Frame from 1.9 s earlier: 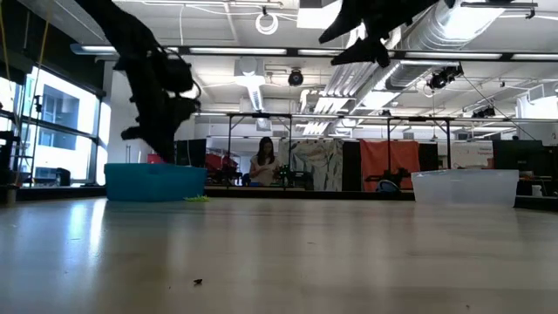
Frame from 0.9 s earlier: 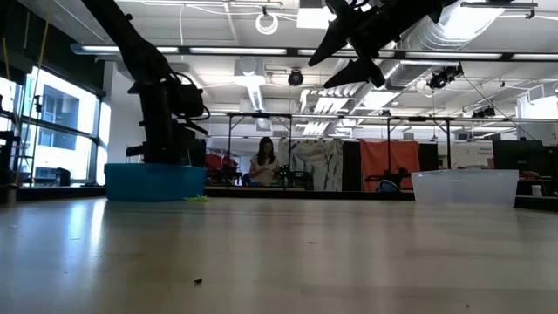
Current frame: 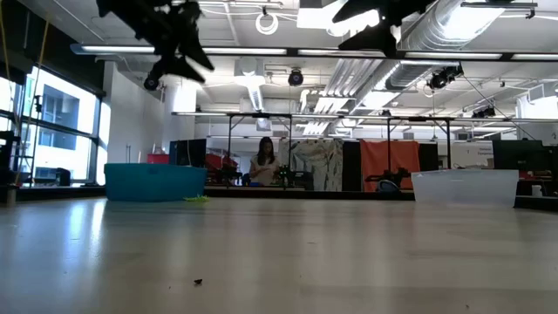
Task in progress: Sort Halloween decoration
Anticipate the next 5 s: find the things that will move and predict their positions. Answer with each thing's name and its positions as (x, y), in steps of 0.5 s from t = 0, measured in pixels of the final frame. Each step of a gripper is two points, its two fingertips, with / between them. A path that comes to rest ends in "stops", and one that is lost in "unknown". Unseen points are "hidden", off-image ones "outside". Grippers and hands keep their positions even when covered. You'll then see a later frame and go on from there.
green toy spider: (196, 199) (196, 199) (196, 199) (196, 199) (197, 199) (213, 183) (240, 129) (235, 58) (222, 16) (169, 100) (146, 154)
robot's left gripper: (205, 84)/(212, 74) (226, 51)/(233, 39) (221, 142)/(227, 141) (209, 191)/(211, 194) (202, 198)/(199, 200) (219, 186)/(219, 186) (247, 135)/(247, 135) (233, 55)/(233, 55) (221, 25)/(221, 25) (169, 100)/(169, 100) (144, 151)/(144, 151)
robot's right gripper: (330, 25)/(338, 49) (340, 19)/(345, 45) (330, 32)/(337, 56) (329, 39)/(339, 60) (329, 40)/(339, 61) (329, 39)/(339, 61) (329, 39)/(339, 61) (320, 16)/(327, 38) (317, 4)/(323, 27) (314, 10)/(321, 32) (302, 32)/(310, 53)

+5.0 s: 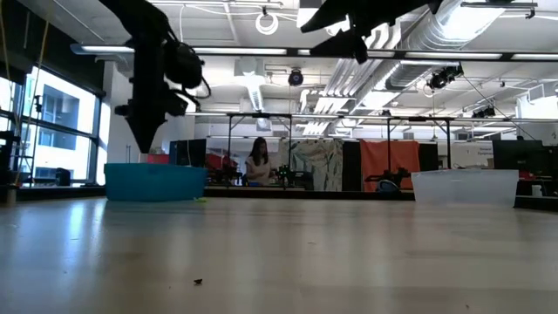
robot's left gripper: (144, 151)/(144, 151) (140, 181)/(140, 181) (139, 185)/(142, 186) (181, 124)/(189, 121) (223, 3)/outside (227, 7)/outside (227, 10)/outside (227, 11)/outside (227, 11)/outside (227, 11)/outside (227, 5)/outside
robot's right gripper: (302, 32)/(310, 53) (302, 32)/(310, 54) (302, 32)/(310, 54) (298, 22)/(306, 43) (295, 2)/(300, 28) outside/(309, 30) outside outside outside outside (482, 70)/(482, 70)

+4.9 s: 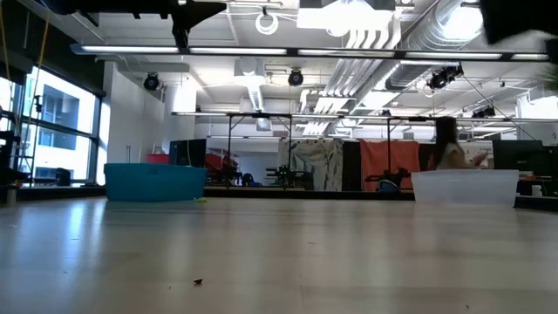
green toy spider: (552, 79) (461, 54) (370, 29) (279, 3) hidden hidden hidden hidden hidden hidden hidden
robot's left gripper: (227, 5)/outside (243, 0)/outside (269, 3)/outside (280, 8)/outside (281, 2)/outside (280, 8)/(280, 7) (217, 41)/(217, 41) (190, 41)/(190, 41) (186, 64)/(186, 64) (164, 147)/(164, 147) (154, 186)/(154, 186)
robot's right gripper: outside (321, 37)/(321, 37) (278, 20)/(278, 20) (278, 16)/(278, 16) (278, 19)/(278, 19) (278, 20)/(278, 21) (349, 54)/(346, 62) (389, 71)/(390, 86) (350, 33)/(351, 50) (342, 46)/(347, 60) (332, 68)/(340, 82)

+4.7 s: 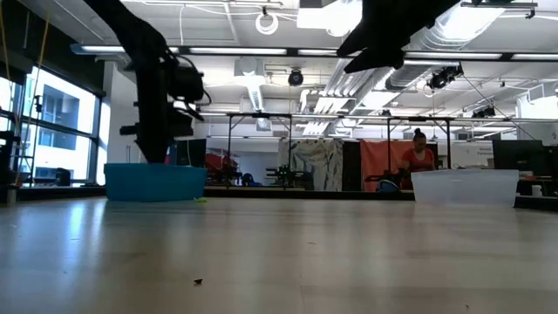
green toy spider: (200, 200) (200, 200) (200, 200) (200, 200) (200, 200) (200, 200) (200, 200) (201, 200) (222, 177) (251, 68) hidden
robot's left gripper: (159, 170)/(159, 170) (156, 186)/(157, 186) (174, 143)/(182, 143) (226, 28)/(229, 15) (233, 55)/(241, 47) (217, 150)/(220, 149) (208, 186)/(206, 187) (205, 198)/(202, 199) (214, 186)/(214, 186) (262, 67)/(262, 67) outside
robot's right gripper: (338, 55)/(345, 70) (331, 69)/(339, 83) (329, 58)/(335, 71) (338, 15)/(340, 35) (338, 1)/(340, 22) (338, 2)/(342, 23) (337, 5)/(343, 25) (338, 5)/(343, 26) (338, 8)/(344, 27) (331, 14)/(337, 33) outside/(308, 5)

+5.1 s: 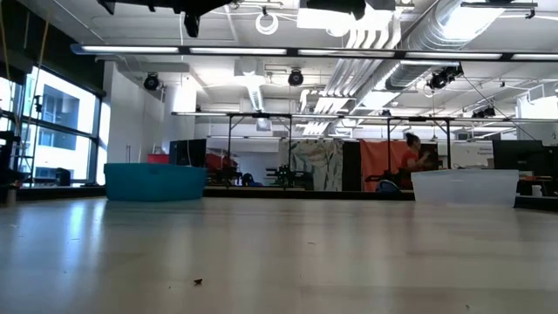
green toy spider: hidden (208, 72) (157, 161) hidden hidden hidden hidden hidden hidden hidden hidden
robot's left gripper: outside (212, 63)/(212, 63) (158, 158)/(158, 158) (157, 174)/(158, 174) (171, 141)/(179, 140) outside outside outside outside stops
robot's right gripper: outside/(308, 6) outside/(309, 8) outside/(310, 12) (305, 1)/(311, 22) (305, 1)/(311, 22) outside/(306, 8) outside outside/(396, 28) outside outside outside

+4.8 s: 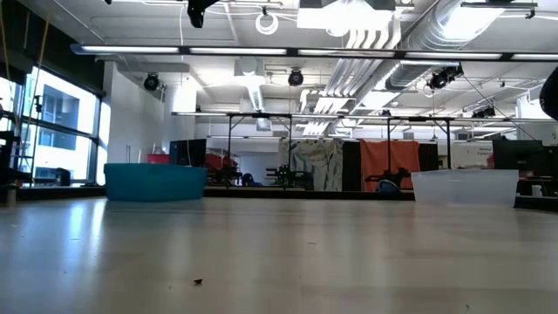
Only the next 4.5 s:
green toy spider: hidden hidden (500, 90) (284, 16) hidden hidden hidden hidden hidden hidden
robot's right gripper: outside outside (538, 106)/(538, 106) (290, 25)/(290, 25) outside outside outside outside outside outside

